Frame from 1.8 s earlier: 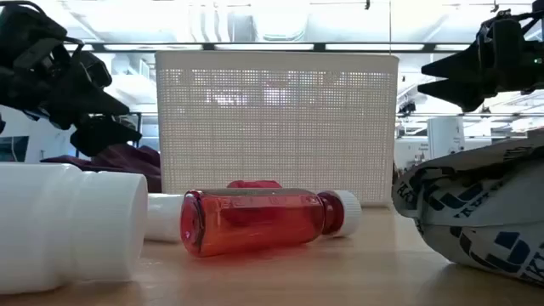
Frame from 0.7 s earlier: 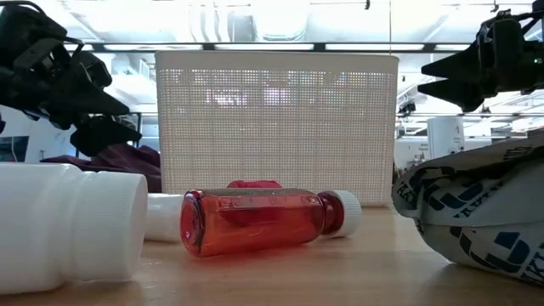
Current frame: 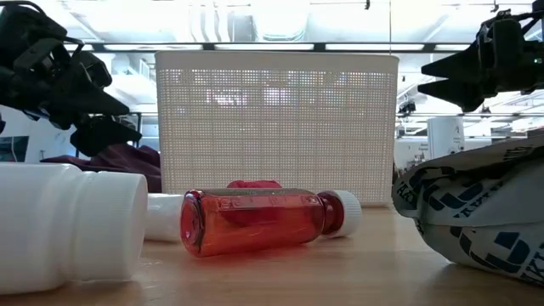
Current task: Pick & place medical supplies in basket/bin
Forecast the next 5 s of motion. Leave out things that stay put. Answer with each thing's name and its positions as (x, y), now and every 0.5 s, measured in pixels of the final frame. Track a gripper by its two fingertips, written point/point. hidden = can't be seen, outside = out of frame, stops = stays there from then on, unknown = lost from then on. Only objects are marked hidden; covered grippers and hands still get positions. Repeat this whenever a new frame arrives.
robot's right gripper: (422, 73)/(418, 90) (420, 55)/(419, 96) (435, 39)/(437, 89) outside outside outside outside (489, 78)/(509, 94) (325, 2)/(334, 16) (295, 92)/(309, 100) (294, 59)/(317, 67)

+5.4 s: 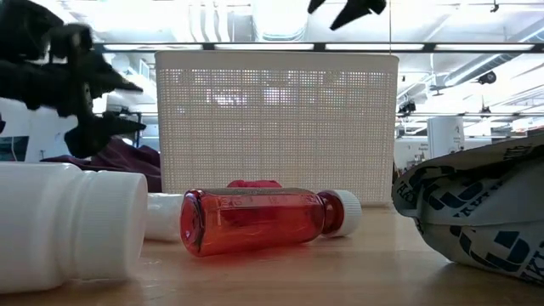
white mesh basket: (277, 129) (277, 129) (314, 127) stops
robot's left gripper: (147, 127)/(148, 95) (144, 103)/(146, 63) (94, 88)/(96, 54) (82, 79)/(67, 40) outside (7, 125)/outside (11, 131)/outside (17, 162)/outside (15, 221)/outside (19, 198)/outside (2, 219)/outside
robot's right gripper: (312, 18)/(333, 33) (360, 43)/(378, 63) (381, 46)/(401, 68) (408, 10)/(423, 27) (453, 55)/(462, 65) (471, 65)/(469, 80) (463, 64)/(468, 80) (459, 70)/(468, 84) stops

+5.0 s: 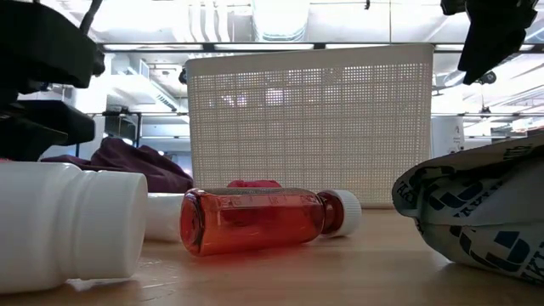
pink bandage roll: (0, 197) hidden hidden hidden (13, 190) (36, 163) (67, 46) (206, 46) hidden hidden hidden
robot's left gripper: (2, 219)/outside outside (53, 114)/outside (25, 148)/outside (66, 183)/outside (82, 175)/(1, 184) (87, 67)/(44, 47) outside (292, 77)/(301, 69) (280, 80)/(295, 71) (259, 51)/(273, 36)
robot's right gripper: (461, 72)/(467, 84) (461, 72)/(466, 83) (461, 73)/(461, 82) (461, 72)/(462, 82) (459, 72)/(464, 83) (459, 72)/(465, 83) (459, 71)/(462, 82) (454, 65)/(453, 78) (451, 63)/(451, 76) (439, 60)/(442, 74) (424, 52)/(426, 70)

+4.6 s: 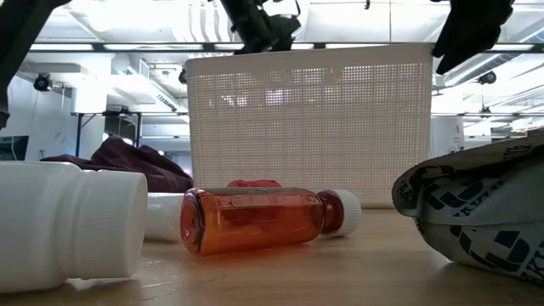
white mesh basket: (311, 128) (306, 128) (302, 128) stops
red bandage roll: (254, 201) (254, 201) (254, 201) (254, 201) (254, 201) (254, 201) (254, 201) (254, 201) (254, 201) (262, 175) (274, 131)
robot's left gripper: (276, 84)/(292, 76) (252, 39)/(268, 20) (237, 29)/outside (230, 81)/(249, 32) (211, 122)/(234, 83) (245, 159)/(282, 135) (241, 132)/(285, 118) (264, 158)/(312, 141) (251, 168)/(297, 155) (232, 209)/(277, 202) (252, 182)/(271, 178)
robot's right gripper: (435, 59)/(439, 74) (424, 56)/(427, 73) (436, 67)/(422, 89) (472, 88)/(451, 120) (394, 58)/(401, 113) (432, 74)/(439, 107) (513, 87)/(518, 110) (539, 78)/(534, 99) (542, 97)/(527, 113) (535, 97)/(519, 111) (528, 97)/(514, 110)

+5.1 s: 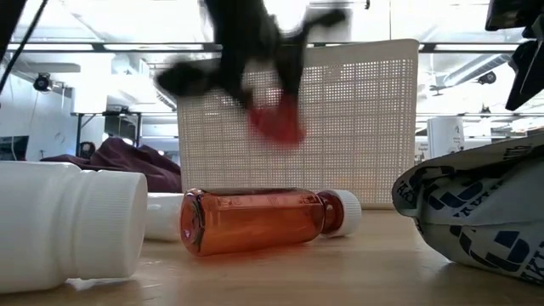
white gauze roll: (153, 217) (153, 217) (153, 217) (153, 217) (153, 217) (153, 217) (153, 217) (157, 201) (172, 141) hidden hidden
robot's left gripper: (282, 129)/(300, 122) outside (259, 43)/(281, 31) outside (176, 27)/outside (162, 136)/(141, 132) (176, 142)/(147, 135) (171, 207)/(146, 213) (214, 65)/(214, 61) (282, 21)/(285, 19) (270, 48)/(288, 40)
robot's right gripper: (526, 95)/(511, 108) (506, 75)/(495, 94) (503, 72)/(493, 93) (519, 73)/(493, 92) (519, 68)/(492, 90) (518, 64)/(493, 89) (514, 63)/(495, 90) (510, 66)/(493, 91) (500, 60)/(485, 85) (481, 40)/(470, 68) (479, 34)/(468, 65)

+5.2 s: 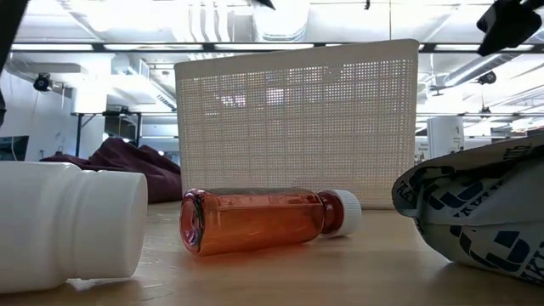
white packet with blue print: (486, 209) (486, 209) (486, 209) (465, 202) (434, 192) (426, 207) (424, 207) (418, 138) (408, 43) hidden hidden
red bottle with white cap: (267, 220) (267, 220) (267, 220) (266, 219) (264, 217) (261, 215) (257, 217) stops
robot's left gripper: (277, 8)/outside outside (331, 9)/outside (354, 41)/outside (386, 111)/(431, 67) (394, 163)/(447, 133) (391, 172)/(445, 142) (412, 107)/(471, 51) outside outside outside
robot's right gripper: (525, 13)/(480, 56) outside outside outside outside/(515, 94) outside/(514, 156) (493, 231)/(426, 152) (474, 136)/(400, 83) outside outside (344, 11)/(354, 27)

